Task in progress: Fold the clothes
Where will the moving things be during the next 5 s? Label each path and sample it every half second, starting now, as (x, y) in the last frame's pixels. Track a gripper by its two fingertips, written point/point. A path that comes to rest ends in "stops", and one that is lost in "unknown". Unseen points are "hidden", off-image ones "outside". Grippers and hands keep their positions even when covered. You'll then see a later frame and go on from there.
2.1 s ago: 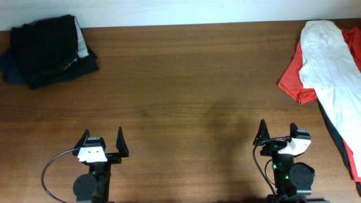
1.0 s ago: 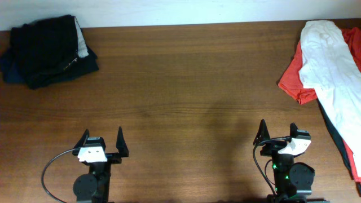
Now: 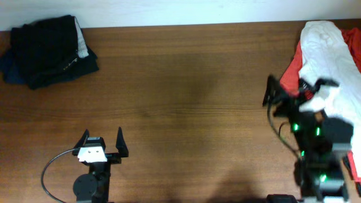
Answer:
white T-shirt: (337, 82) (337, 82) (337, 82) (337, 82) (337, 81) (337, 78) (237, 114) (219, 117) (205, 118) stops
robot's right gripper: (271, 76)/(300, 80) (328, 42)/(360, 54) (323, 75)/(342, 83) (323, 79)/(339, 87) (327, 86)/(328, 86) (314, 54)/(314, 54) (145, 73)/(147, 72) (200, 70)/(231, 66) (255, 73)/(281, 80) (248, 73)/(271, 80) (254, 74)/(272, 80)

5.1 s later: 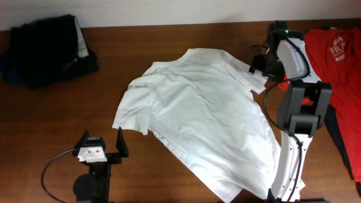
white T-shirt: (205, 118) (205, 118) (204, 96) (202, 101) (202, 101) (202, 101) (202, 101) (202, 101) (202, 98) stops
robot's left gripper: (88, 130)/(119, 128) (88, 130)/(119, 128) (88, 130)/(119, 128) (88, 130)/(119, 128) (88, 130)/(119, 128) (92, 129)/(122, 128) (92, 129)/(123, 128) (92, 129)/(123, 128) (100, 122)/(131, 128) (101, 105)/(132, 112) (105, 118)/(130, 116)
robot's right gripper: (253, 74)/(271, 80) (257, 63)/(257, 64) outside (248, 22)/(276, 33) (236, 80)/(272, 86) (245, 144)/(274, 158) (249, 144)/(271, 158) (245, 153)/(258, 161) (263, 143)/(263, 143) stops

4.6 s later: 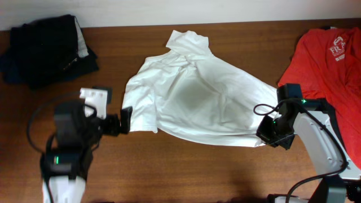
white T-shirt: (202, 97) (202, 97) (202, 97) (200, 95) (172, 110) (206, 41) (202, 38) (188, 69) (187, 74) (188, 64) (167, 78)
robot's left gripper: (100, 104)/(130, 108) (108, 124)/(131, 121) (119, 122)/(133, 120) (117, 101)/(117, 101) (59, 76)/(59, 76) (85, 10)/(85, 10) (71, 12)/(71, 12) (40, 35)/(40, 35) outside (66, 25)/(66, 25) (47, 64)/(47, 64)
robot's right gripper: (263, 141)/(264, 141) (263, 141)/(264, 141) (263, 140)/(264, 141) (269, 131)/(269, 131) (303, 86)/(303, 86) (283, 14)/(283, 14) (303, 27)/(303, 27) (332, 39)/(332, 39) outside (297, 33)/(297, 33) (335, 67)/(336, 67)

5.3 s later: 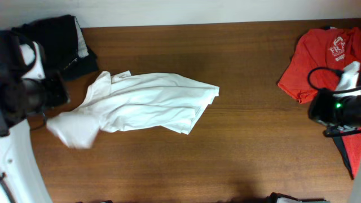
white T-shirt: (137, 105) (132, 109) (131, 111) (131, 111) (131, 112) (166, 120) (176, 124) (176, 124) (176, 124) (176, 124) (173, 124)
robot's left gripper: (49, 89)/(62, 85) (55, 98)/(80, 91) (53, 98)/(81, 89) (53, 98)/(81, 89) (53, 97)/(81, 89) (68, 85)/(92, 77) (116, 88)/(130, 85) (129, 98)/(129, 98) (110, 98)/(110, 98) (126, 98)/(126, 98) (108, 105)/(108, 105)
robot's right gripper: (310, 108)/(315, 110) (201, 109)/(218, 108) (189, 115)/(199, 114) (190, 115)/(197, 115) (199, 112)/(200, 112) (265, 117)/(265, 117) (270, 110)/(295, 119) (246, 96)/(249, 96) (237, 98)/(238, 98) (236, 95)/(238, 96) (235, 93)/(236, 93)

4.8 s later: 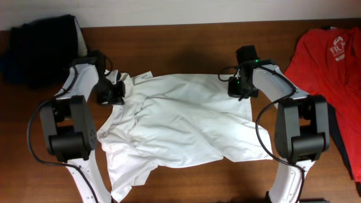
white T-shirt: (176, 124) (167, 124) (166, 122) (166, 121) (166, 120) (163, 109) stops
robot's left gripper: (124, 103)/(124, 103) (95, 105)/(95, 105) (78, 95)/(80, 95) (127, 65)/(143, 65) (138, 69)/(139, 69) (123, 33)/(135, 32) (95, 33)/(125, 32) (75, 65)/(111, 61) (78, 132)/(110, 120) (87, 161)/(107, 141) (85, 167)/(101, 146)
robot's right gripper: (236, 95)/(237, 95) (235, 87)/(235, 87) (274, 69)/(286, 73) (225, 68)/(244, 72) (223, 72)/(242, 75) (225, 80)/(242, 83) (240, 86)/(258, 89) (261, 103)/(293, 111) (251, 125)/(280, 134) (250, 122)/(279, 132) (248, 123)/(277, 132)

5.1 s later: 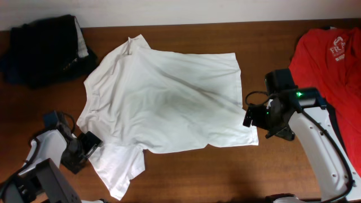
white T-shirt: (162, 106) (162, 106) (162, 106) (163, 106) (163, 105) (164, 95) (161, 88) (161, 84) (160, 85) (160, 85) (160, 104)
robot's left gripper: (85, 166)/(100, 148) (94, 153)/(95, 153) (95, 153)/(95, 153) (95, 153)/(95, 153) (97, 152)/(97, 152) (82, 119)/(82, 119) (83, 94)/(83, 94) (83, 87)/(83, 87) (75, 106)/(92, 94) (95, 109)/(95, 109) (88, 137)/(88, 137)
robot's right gripper: (248, 123)/(276, 132) (259, 124)/(284, 137) (251, 140)/(262, 148) (254, 142)/(257, 145) (267, 136)/(267, 136) (274, 109)/(274, 109) (254, 88)/(254, 88) (258, 78)/(258, 78) (248, 85)/(261, 89) (230, 98)/(230, 98) (238, 117)/(238, 117)

